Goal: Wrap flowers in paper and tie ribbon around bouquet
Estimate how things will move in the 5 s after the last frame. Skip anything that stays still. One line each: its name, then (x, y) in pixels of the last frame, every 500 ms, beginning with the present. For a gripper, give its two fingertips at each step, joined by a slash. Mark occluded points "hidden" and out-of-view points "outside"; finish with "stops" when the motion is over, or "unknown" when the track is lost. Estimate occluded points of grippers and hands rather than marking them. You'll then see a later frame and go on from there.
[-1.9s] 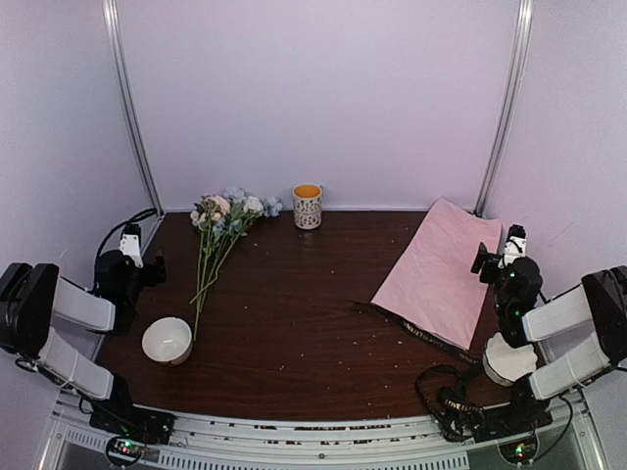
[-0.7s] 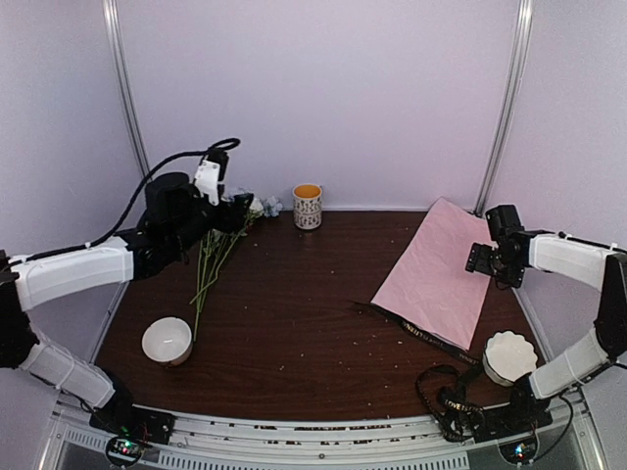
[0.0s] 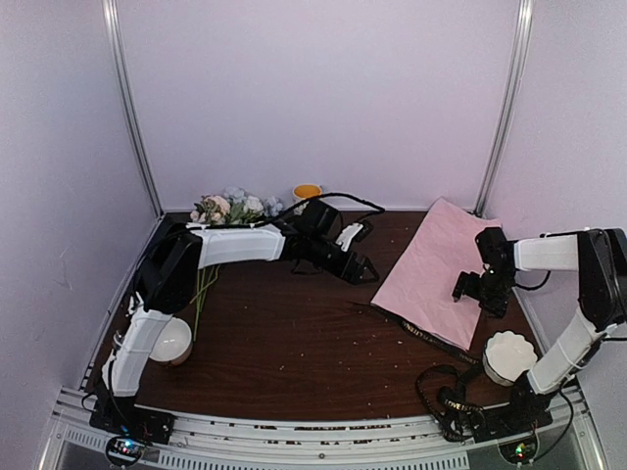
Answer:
pink and purple wrapping paper: (438, 274) (434, 273) (412, 269) (391, 279) (370, 289) (359, 292) (356, 295) (344, 285) (327, 297) (332, 311) (348, 320)
robot's left gripper: (362, 273)/(379, 280) (367, 292)/(381, 294) (361, 303)/(361, 303) (331, 278)/(331, 278) (308, 286)/(319, 289) (301, 259)/(313, 305) (309, 253)/(316, 272) (280, 237)/(280, 237) (243, 304)/(243, 304) (241, 309)/(241, 309) (261, 316)/(261, 316)
robot's right gripper: (456, 299)/(486, 313) (444, 295)/(471, 309) (419, 290)/(441, 301) (390, 262)/(403, 272) (372, 269)/(372, 269) (362, 239)/(362, 239) (361, 232)/(363, 232) (368, 206)/(394, 208) (392, 229)/(421, 228) (434, 276)/(465, 278) (428, 281)/(458, 283)

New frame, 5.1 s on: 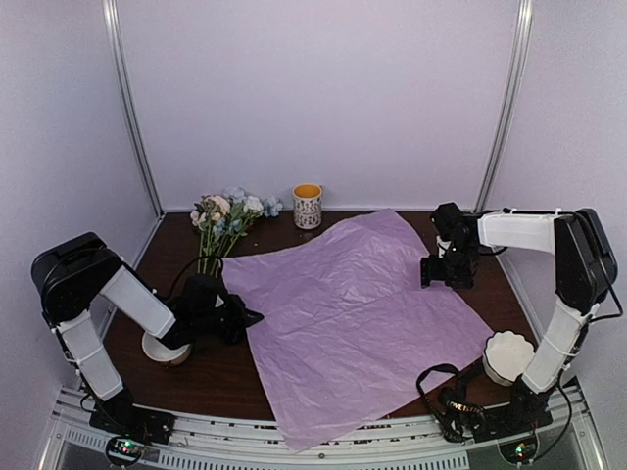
pink and purple wrapping paper: (352, 322) (346, 317) (351, 315) (351, 315) (350, 311) (348, 302) stops
peach flower stem: (210, 245) (210, 245) (210, 245) (210, 245) (210, 245) (210, 245) (210, 245) (208, 243) (194, 206) (212, 124) (308, 145)
robot's left gripper: (261, 317)/(261, 317) (256, 305)/(259, 300) (227, 278)/(257, 262) (240, 247)/(269, 251) (237, 283)/(259, 291) (241, 292)/(264, 301) (191, 243)/(208, 244) (206, 273)/(207, 273) (186, 233)/(187, 233) (223, 176)/(224, 177) (312, 217)/(312, 217)
robot's right gripper: (423, 285)/(452, 287) (389, 265)/(416, 267) (397, 253)/(421, 253) (415, 306)/(443, 300) (403, 331)/(430, 327) (413, 300)/(438, 302) (413, 255)/(440, 260) (411, 264)/(438, 268) (410, 267)/(437, 270) (349, 201)/(370, 200) (300, 171)/(311, 169)

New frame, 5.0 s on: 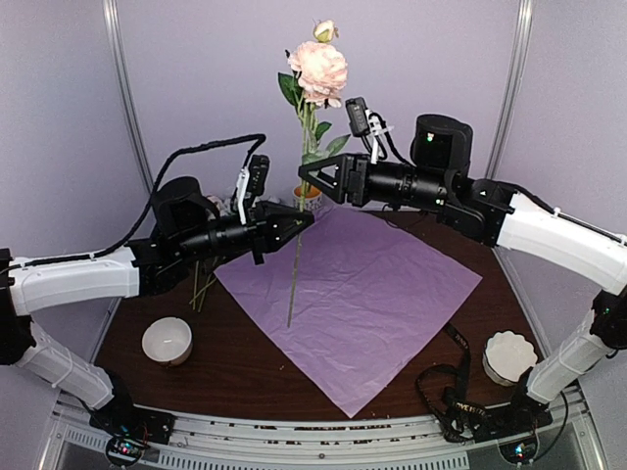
pink and purple wrapping paper: (347, 299) (347, 299) (347, 299) (347, 299) (347, 299) (352, 302) (353, 303) (354, 302) (355, 299) (363, 305) (365, 307)
peach flower stem: (308, 144) (324, 169) (358, 234) (365, 266) (376, 288) (388, 309) (387, 304) (388, 300) (386, 289) (377, 240) (372, 252)
robot's left gripper: (312, 217)/(312, 217) (316, 210)/(326, 227) (223, 220)/(245, 221) (267, 268)/(287, 283) (269, 295)/(285, 313) (285, 328)/(296, 349) (296, 347)/(286, 387) (325, 346)/(315, 378) (319, 366)/(319, 366) (320, 373)/(320, 373) (316, 376)/(316, 376)
robot's right gripper: (300, 171)/(311, 169) (318, 172)/(319, 172) (358, 239)/(358, 240) (364, 264)/(364, 264) (377, 289)/(378, 289) (387, 309)/(387, 309) (384, 300)/(384, 300) (386, 298)/(386, 298) (387, 297)/(387, 297) (372, 230)/(372, 230) (358, 266)/(359, 266)

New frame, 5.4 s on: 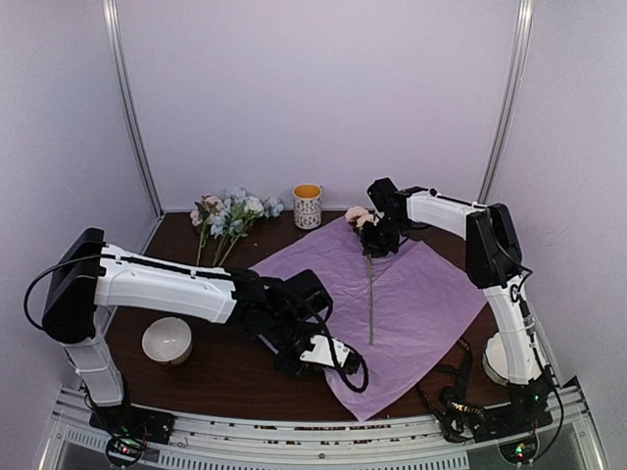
pink and purple wrapping paper: (366, 308) (363, 311) (359, 313) stops
white flower stem: (231, 240) (231, 240) (231, 240) (231, 240) (231, 240) (231, 203) (278, 149) (301, 131) (306, 123) (312, 134) (336, 183)
blue flower stem: (229, 231) (229, 231) (229, 231) (229, 231) (229, 231) (234, 223) (251, 230) (257, 236) stops
robot's left gripper: (323, 367)/(321, 372) (319, 337)/(303, 377) (227, 228)/(241, 235) (224, 253)/(236, 257) (221, 259)/(230, 262) (223, 254)/(224, 254) (262, 188)/(262, 189) (298, 196)/(299, 196) (304, 192)/(304, 193) (310, 204)/(311, 204) (304, 206)/(320, 219)
robot's right gripper: (365, 253)/(369, 255) (374, 221)/(390, 227) (382, 235)/(399, 239) (386, 250)/(403, 253) (391, 254)/(408, 255) (394, 253)/(411, 254) (340, 201)/(357, 201) (296, 160)/(304, 163) (307, 178)/(317, 178) (299, 162)/(303, 162) (327, 183)/(327, 183)

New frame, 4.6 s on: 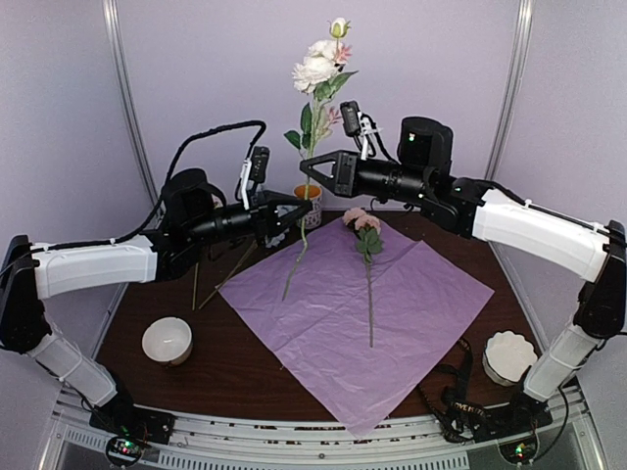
white flower stem: (313, 137) (344, 200) (356, 275) (346, 282) stops
blue flower stem: (257, 238) (257, 238) (257, 238) (257, 238) (258, 236) (258, 235) (280, 192) (317, 123) (322, 128) (350, 170) (363, 255)
robot's left gripper: (311, 205)/(311, 206) (286, 197)/(309, 206) (222, 260)/(243, 267) (235, 264)/(240, 266) (235, 263)/(244, 267) (240, 267)/(242, 268) (227, 223)/(228, 223) (311, 198)/(311, 199) (320, 199)/(320, 200) (294, 193)/(308, 202) (195, 267)/(216, 267)
robot's right gripper: (302, 166)/(303, 166) (338, 214)/(339, 215) (357, 275)/(368, 277) (370, 252)/(383, 253) (376, 241)/(389, 243) (377, 242)/(390, 243) (369, 237)/(384, 239) (304, 176)/(325, 178) (311, 167)/(320, 169) (350, 182)/(350, 182) (360, 268)/(374, 270)

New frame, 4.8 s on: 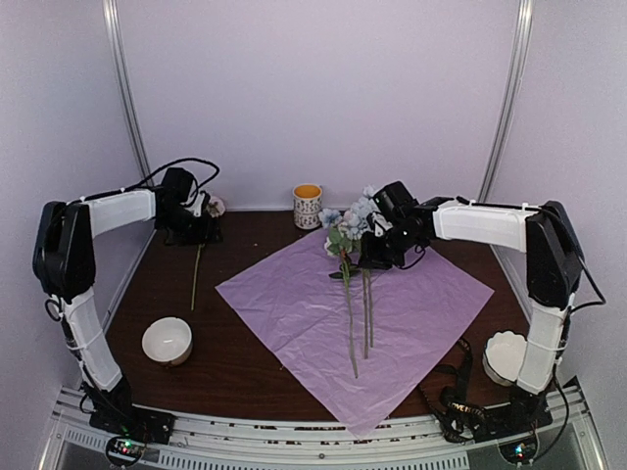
blue flower stem: (362, 253) (365, 261) (366, 267) stops
pink rose stem: (202, 240) (202, 240) (202, 240) (204, 186) (234, 116) (281, 104) (327, 167) (352, 256) (358, 266) stops
robot's left gripper: (204, 240)/(224, 239) (191, 266)/(208, 268) (194, 278)/(207, 281) (197, 283)/(197, 283) (242, 191)/(243, 191) (307, 220)/(308, 220) (296, 229)/(314, 249) (232, 277)/(262, 280) (219, 290)/(249, 292) (220, 285)/(250, 287) (224, 253)/(254, 261)
robot's right gripper: (360, 264)/(363, 264) (367, 264)/(385, 266) (376, 244)/(395, 246) (382, 242)/(404, 242) (332, 213)/(352, 208) (287, 178)/(305, 175) (319, 196)/(319, 196) (354, 280)/(356, 280) (387, 266)/(409, 270) (386, 327)/(406, 316) (391, 421)/(382, 395)

